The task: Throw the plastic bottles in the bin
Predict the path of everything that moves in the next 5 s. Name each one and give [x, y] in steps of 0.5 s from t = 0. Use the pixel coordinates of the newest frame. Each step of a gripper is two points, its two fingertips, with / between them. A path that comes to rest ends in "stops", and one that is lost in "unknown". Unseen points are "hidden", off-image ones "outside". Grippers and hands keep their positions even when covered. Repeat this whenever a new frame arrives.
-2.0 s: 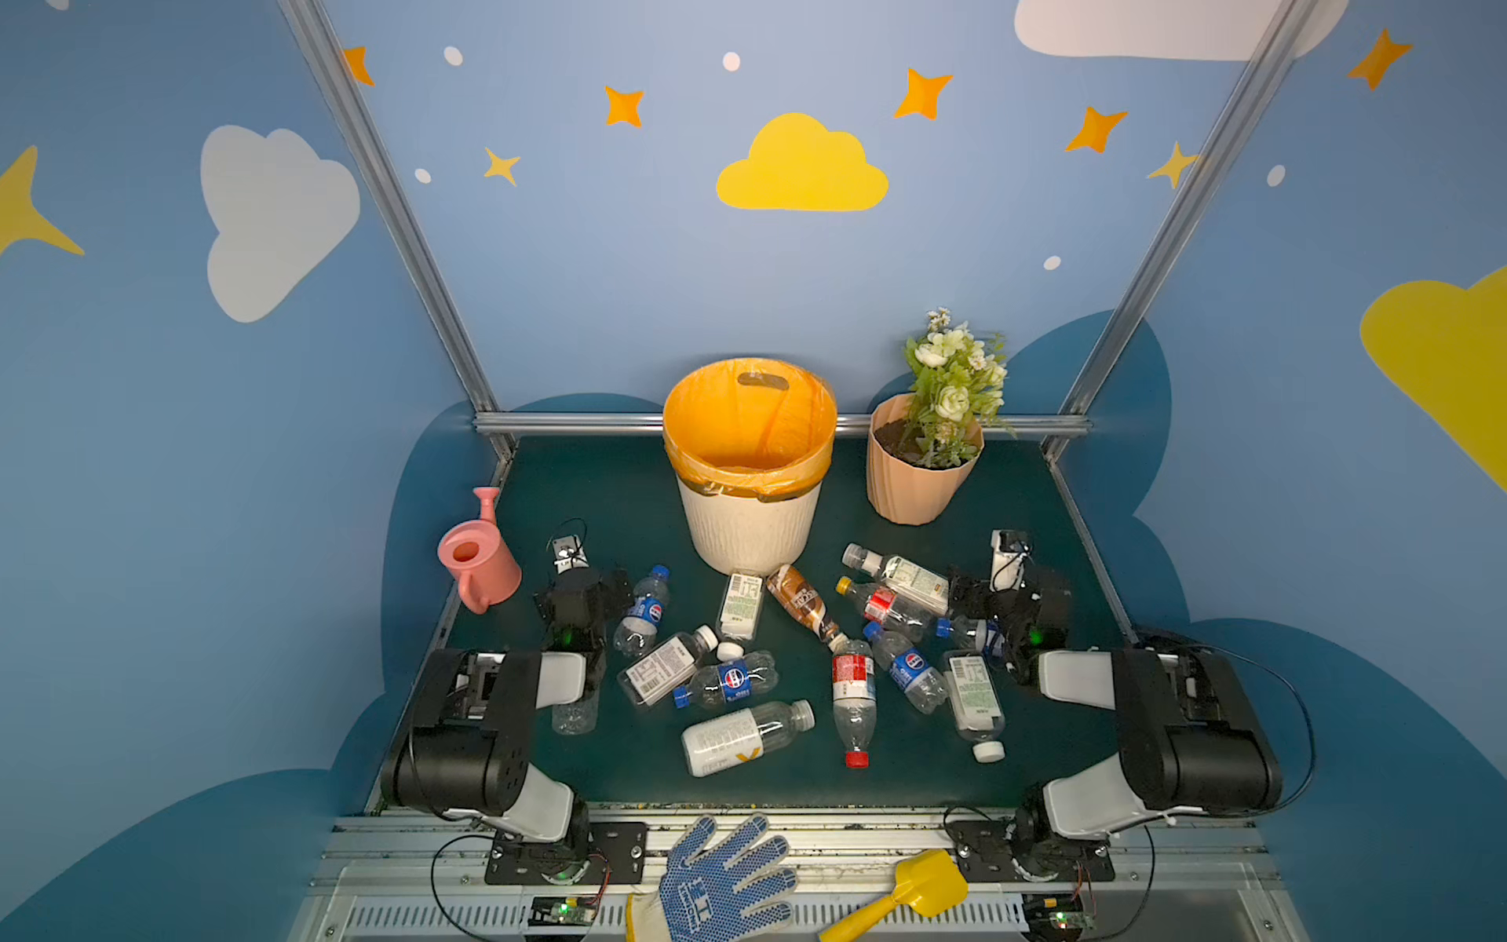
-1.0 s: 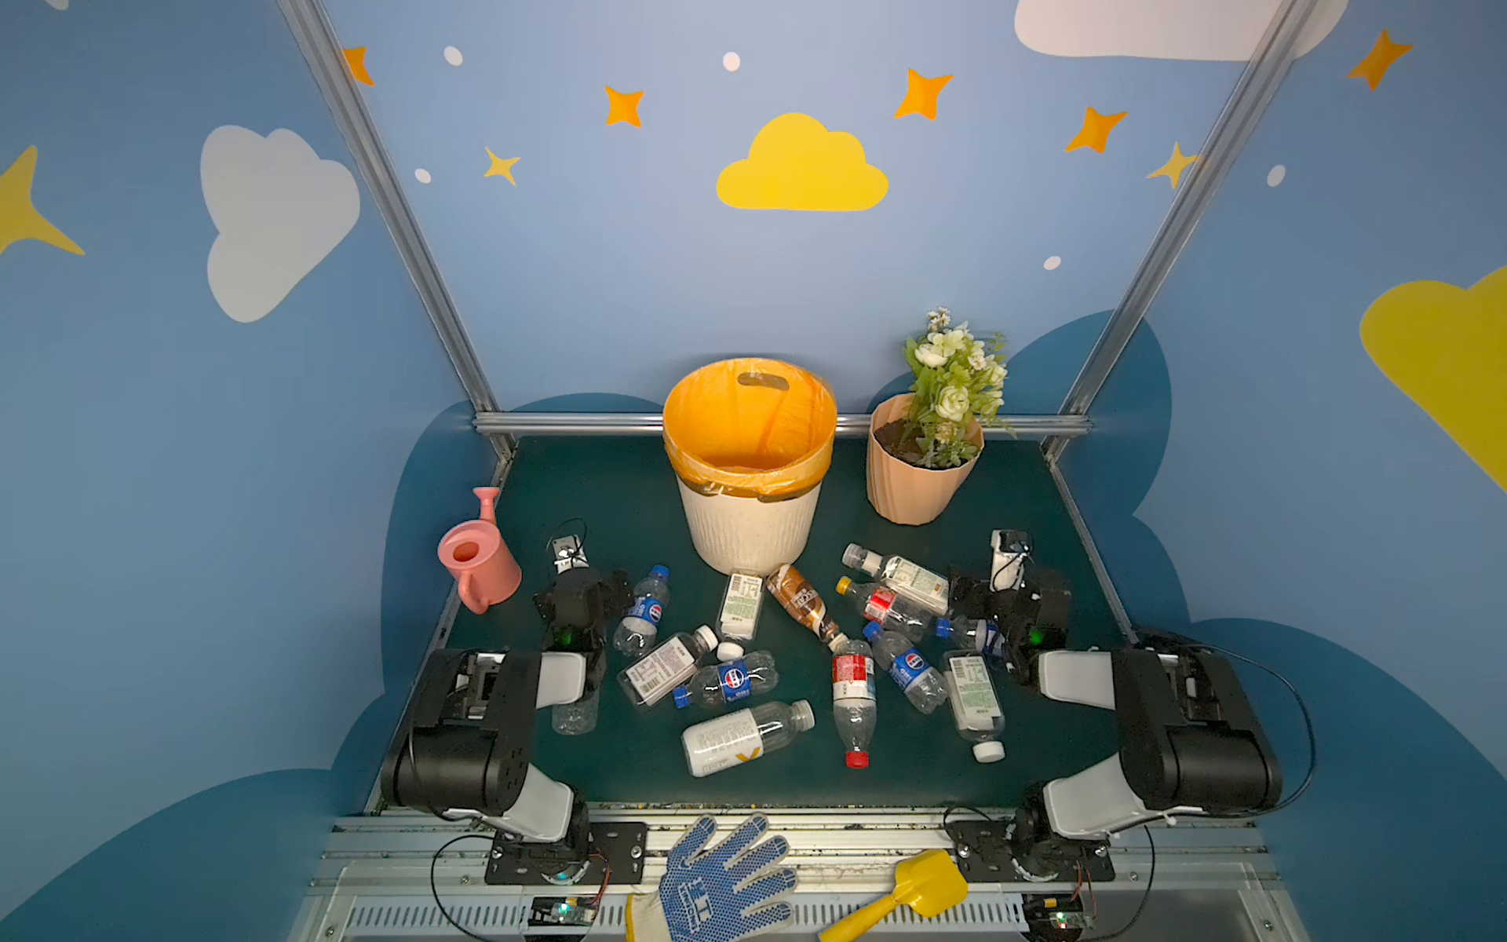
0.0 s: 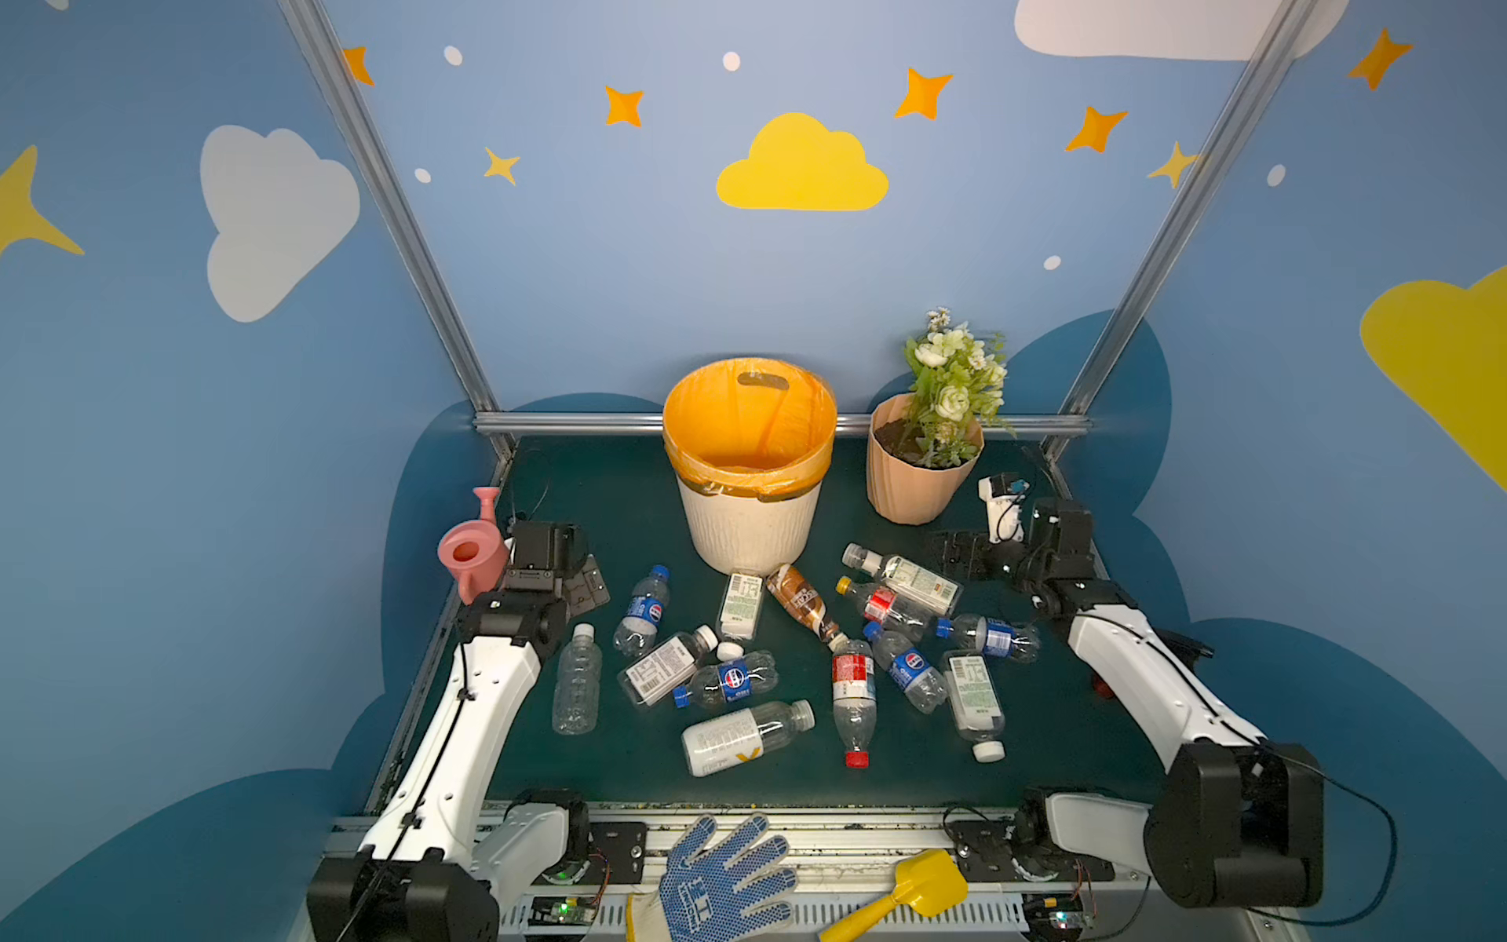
clear unlabeled bottle: [577, 681] [577, 681] [577, 681] [579, 679] [573, 654] [519, 530] [520, 389] hidden hidden hidden hidden
robot's left gripper: [519, 603]/[585, 582] [542, 682]/[603, 654] [555, 699]/[609, 673] [567, 702]/[605, 685] [565, 673]/[595, 657] [522, 561]/[553, 544] [582, 373]/[620, 370] [683, 373]/[748, 382] [611, 394]/[691, 405] [631, 545]/[693, 567] [638, 618]/[688, 654]
robot's right gripper: [929, 537]/[975, 534] [925, 539]/[970, 537] [930, 538]/[975, 537] [934, 537]/[980, 537] [936, 536]/[982, 537] [939, 533]/[986, 536] [947, 529]/[995, 533] [962, 530]/[1014, 534] [960, 538]/[1011, 544] stops

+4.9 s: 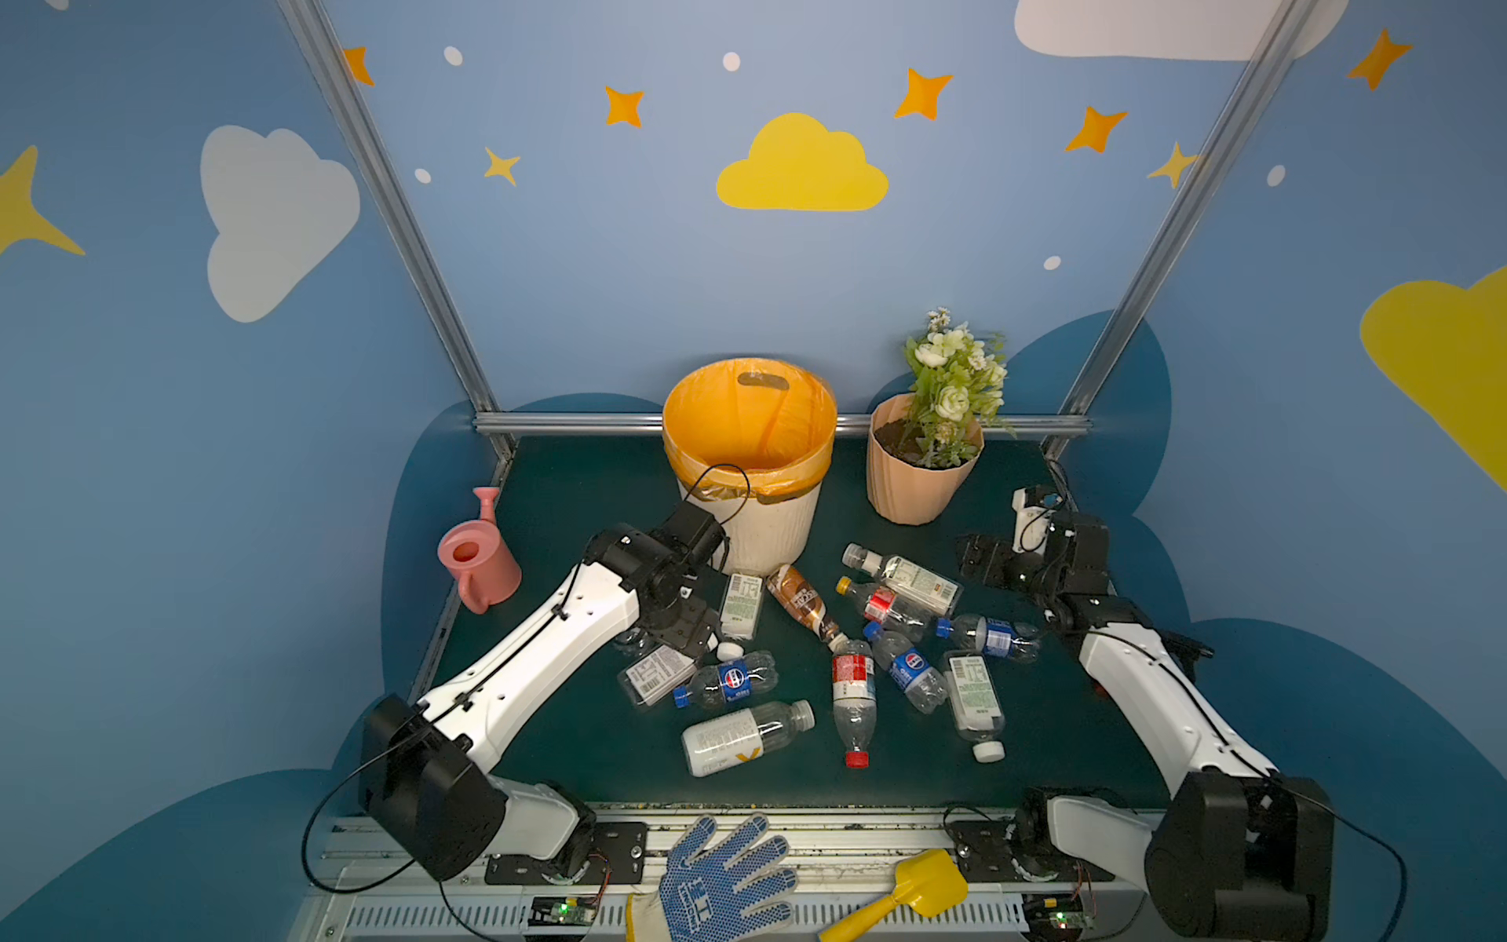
square bottle with printed white label: [666, 666] [666, 666] [666, 666] [666, 666] [666, 666] [665, 665] [665, 665] [670, 670] [675, 666] [672, 634] [652, 523]
robot's left gripper: [638, 607]/[692, 641] [648, 640]/[689, 674] [648, 654]/[683, 679] [651, 658]/[685, 681] [645, 654]/[682, 677] [643, 654]/[682, 678] [643, 655]/[682, 679] [656, 672]/[694, 691] [660, 673]/[692, 687] [662, 638]/[696, 650] [628, 532]/[670, 541]

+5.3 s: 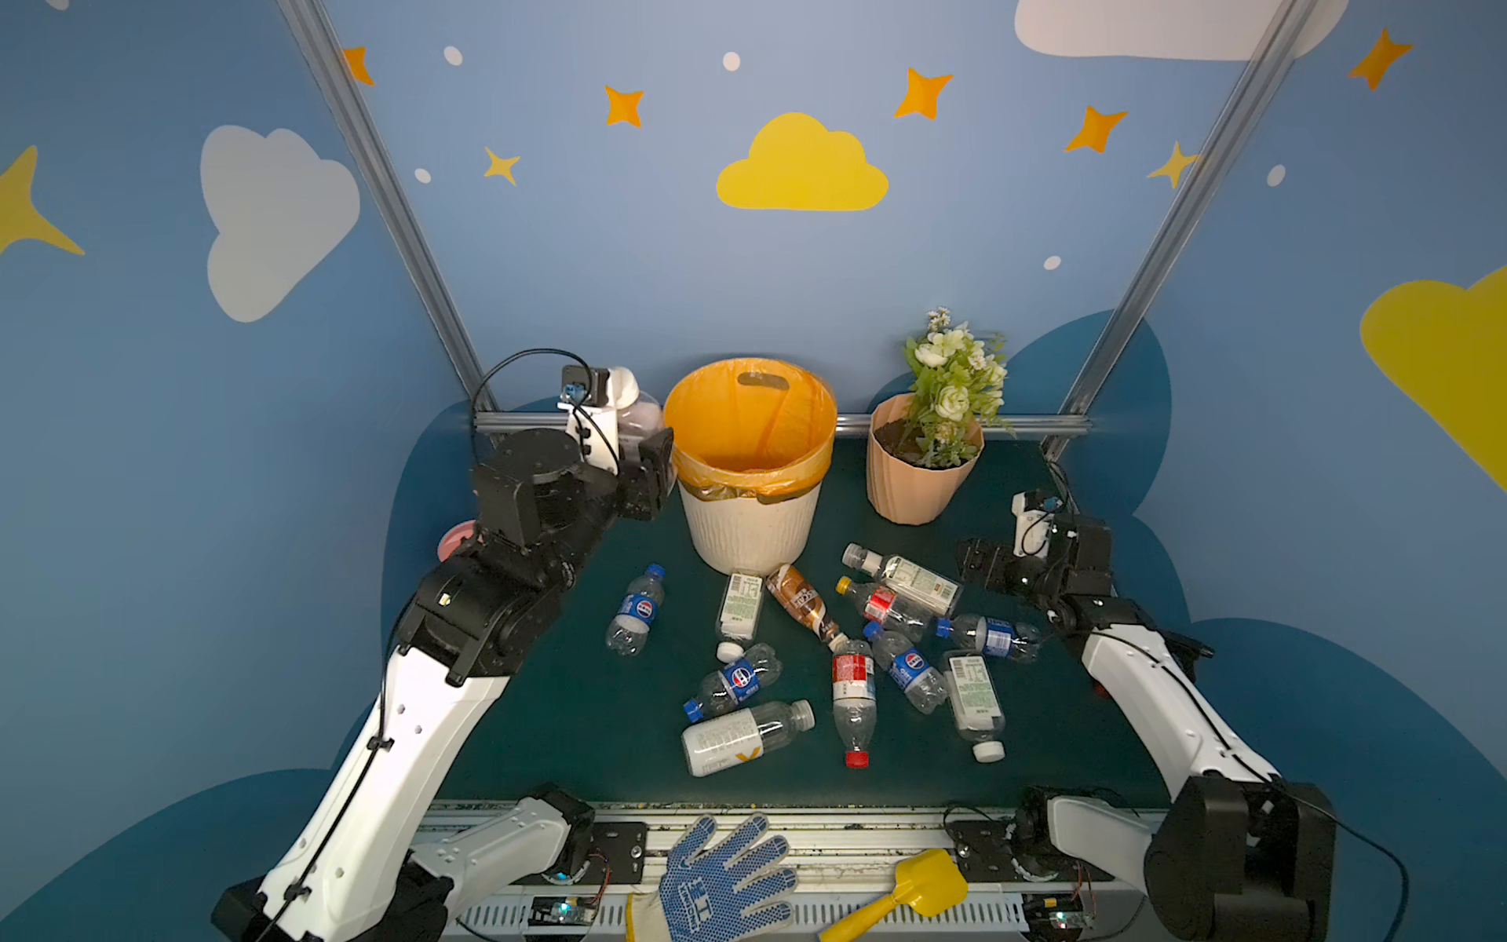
square bottle with printed white label: [633, 429] [720, 349] hidden hidden hidden hidden hidden hidden hidden hidden hidden
large white bottle: [744, 737] [744, 737] [744, 737] [744, 737] [744, 737] [744, 737] [745, 736] [749, 735] [756, 714] [732, 532] [720, 362]
robot's left gripper: [616, 420]/[666, 431] [700, 352]/[750, 367] [673, 362]/[749, 398] [715, 553]/[758, 610] [724, 665]/[752, 723] [719, 709]/[741, 759] [724, 726]/[743, 768] [731, 732]/[749, 769] [741, 707]/[759, 739] [714, 529]/[748, 557] [701, 333]/[748, 354]

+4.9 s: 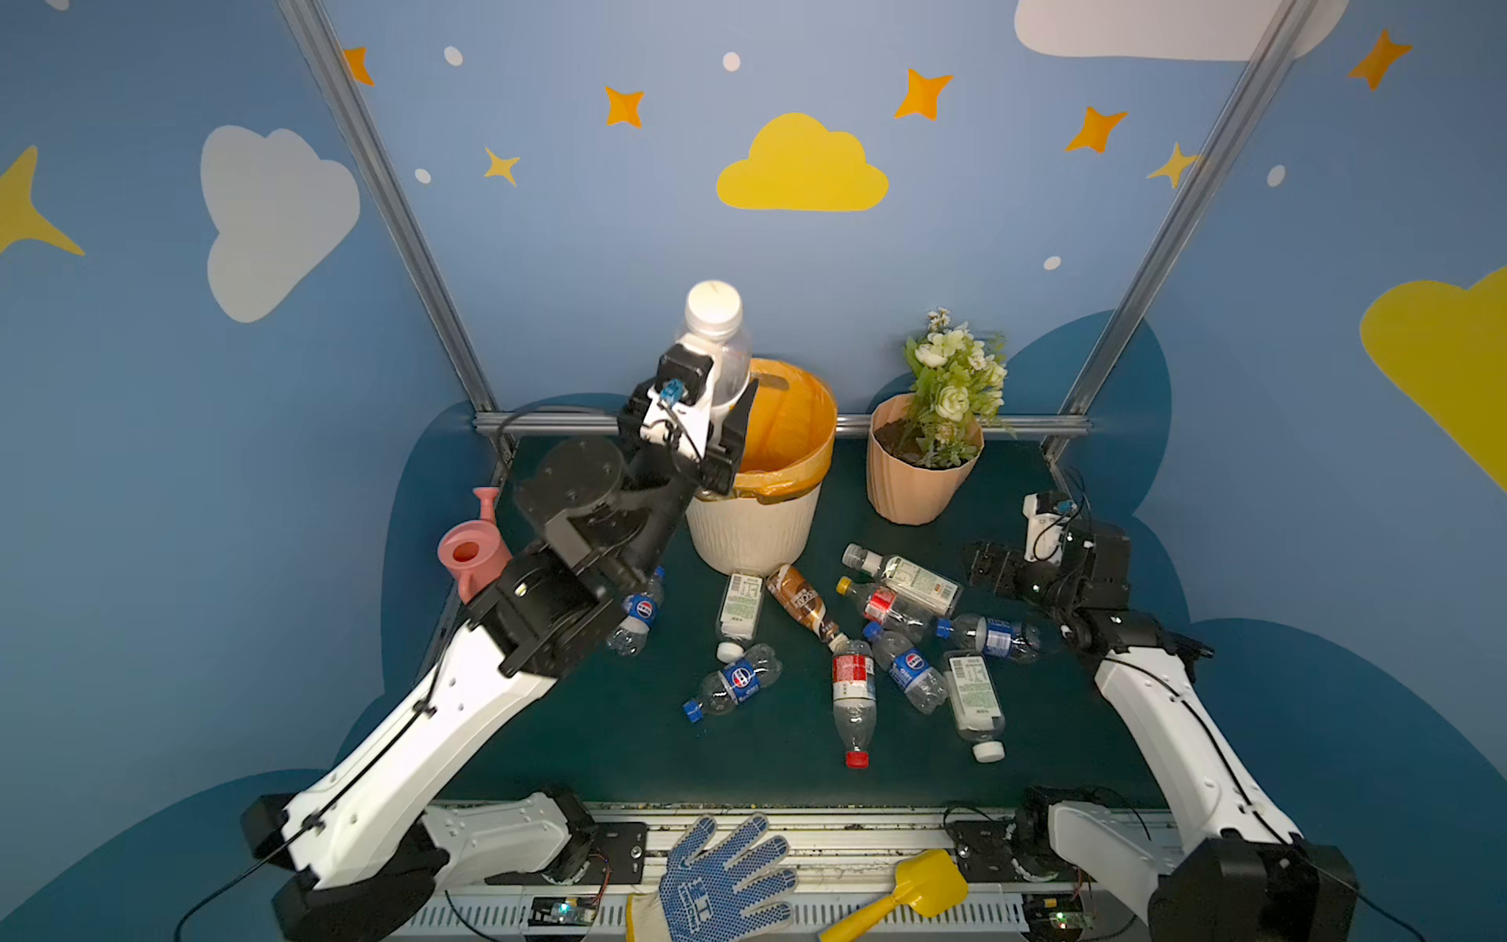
large white bottle: [711, 372] [749, 325] hidden hidden hidden hidden hidden hidden hidden hidden hidden
square bottle with pale green label: [975, 704] [975, 704] [975, 704] [975, 704] [974, 704] [972, 702] [968, 702] [967, 702] [965, 702] [964, 697] [963, 665]
robot's left gripper: [697, 355]/[745, 378] [724, 362]/[785, 391] [702, 338]/[780, 376] [682, 405]/[757, 437] [672, 425]/[744, 451] [675, 425]/[746, 452] [671, 428]/[742, 455] [665, 434]/[737, 460] [663, 435]/[734, 461] [662, 440]/[733, 465] [648, 446]/[719, 465]
robot's right gripper: [964, 547]/[1014, 555] [978, 553]/[1032, 562] [973, 602]/[1024, 620] [959, 675]/[1005, 697] [960, 696]/[1010, 721] [960, 700]/[1002, 720] [950, 700]/[999, 721] [947, 696]/[998, 715] [945, 694]/[994, 708] [943, 696]/[987, 705] [945, 666]/[980, 674]

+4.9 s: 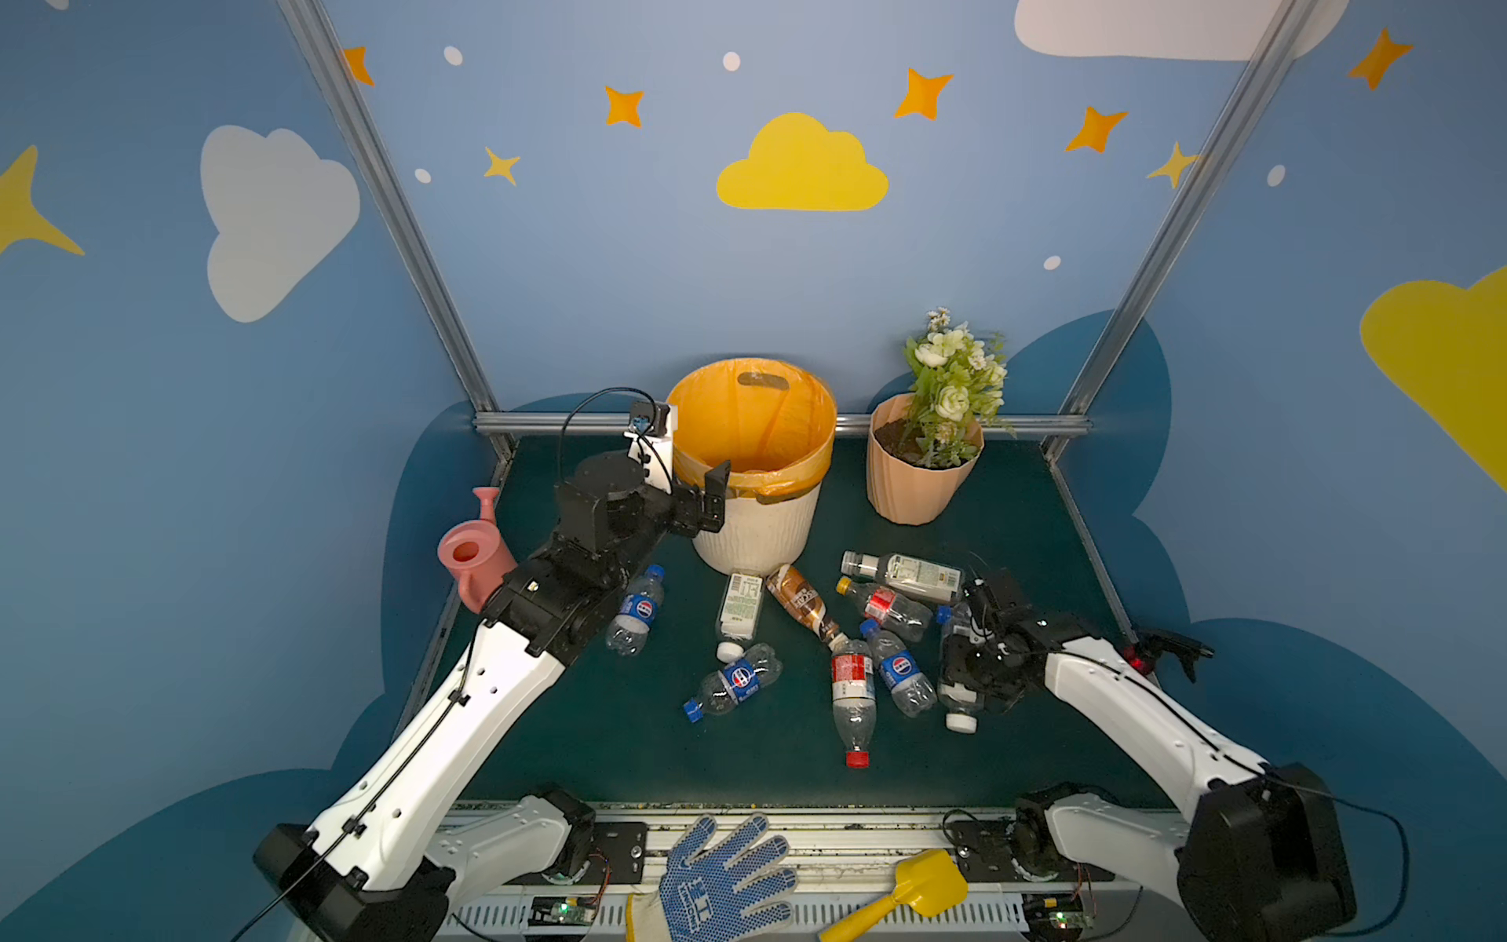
square bottle with pale green label: [961, 676] [975, 614] [1007, 454] [951, 292] [749, 445] [763, 462] stops
robot's left gripper: [651, 445]/[722, 466] [633, 451]/[704, 462] [616, 482]/[685, 485] [588, 521]/[657, 515] [579, 530]/[648, 525] [577, 528]/[648, 526] [587, 540]/[655, 540] [594, 541]/[661, 542] stops
robot's right gripper: [944, 671]/[980, 679] [957, 614]/[993, 619] [979, 469]/[1019, 467] [908, 302]/[941, 296] [765, 365]/[808, 356] [907, 373]/[966, 367] [946, 520]/[991, 549] [922, 552]/[958, 592] [908, 551]/[942, 591] [900, 545]/[934, 585] [895, 547]/[929, 585]

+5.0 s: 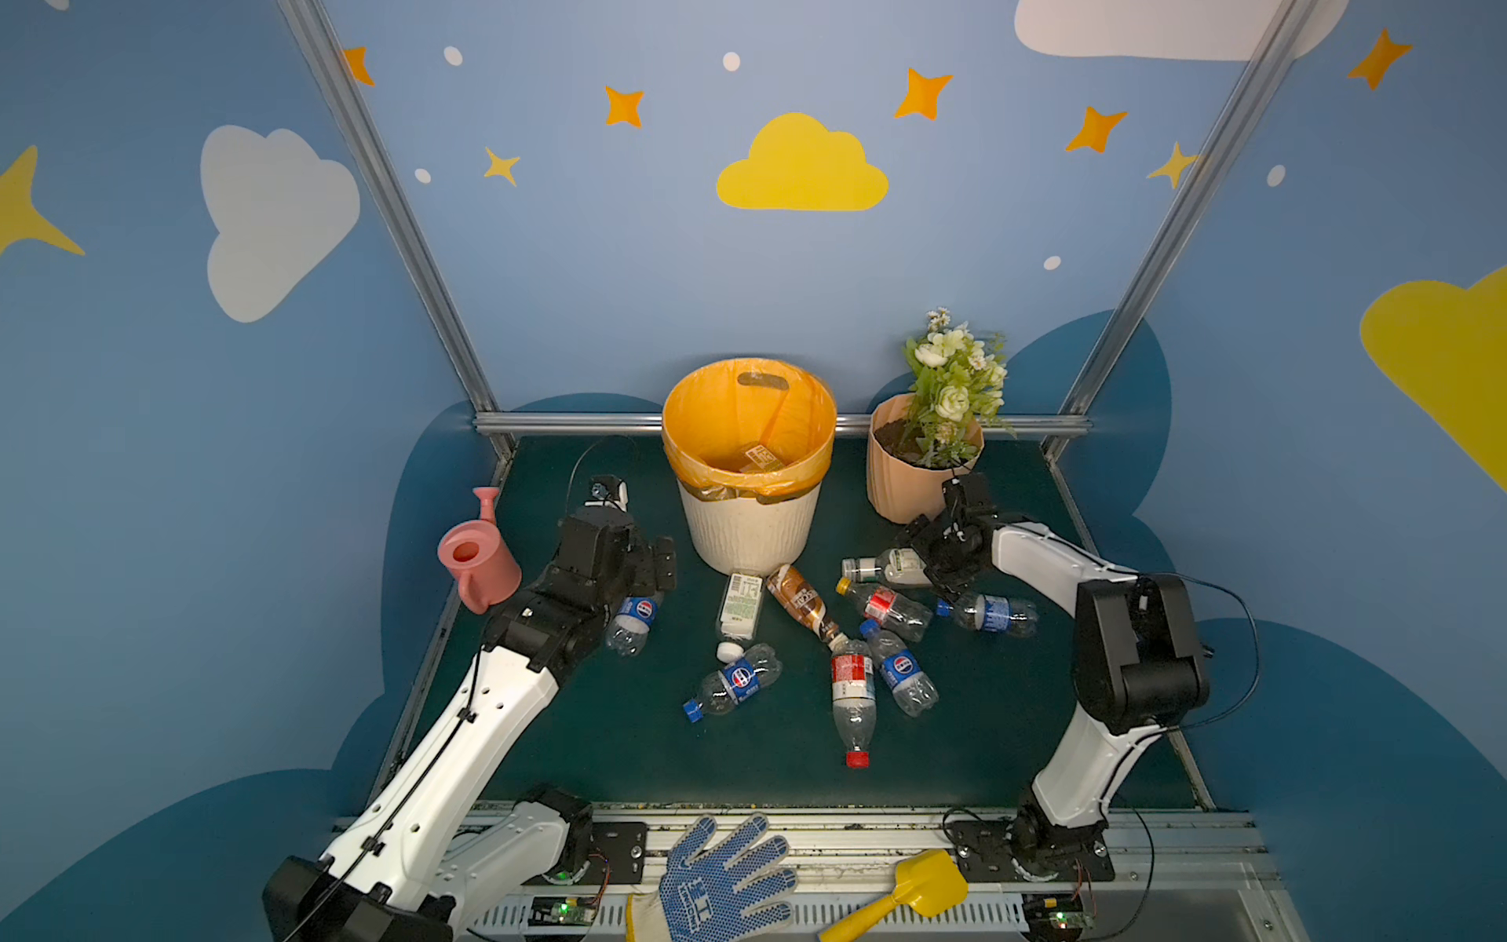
clear bottle with white and green label: [904, 568] [904, 565] [907, 563] [909, 561] [913, 560] [930, 540] [1006, 451] [989, 304] [746, 419] [746, 455] [744, 457]
robot's left gripper: [599, 541]/[666, 545] [598, 544]/[664, 548] [597, 544]/[663, 547] [594, 545]/[661, 548] [593, 545]/[660, 548] [593, 547]/[660, 550] [593, 553]/[659, 554] [596, 564]/[661, 564] [597, 564]/[662, 564] [609, 567]/[673, 567] [679, 607]/[737, 618]
robot's right gripper: [895, 547]/[929, 585] [891, 547]/[923, 584] [892, 547]/[917, 577] [894, 548]/[912, 570] [900, 551]/[916, 573] [919, 531]/[934, 552] [980, 465]/[1000, 482] [945, 325]/[972, 335] [787, 379]/[833, 384] [921, 349]/[977, 356] [961, 508]/[1009, 533]

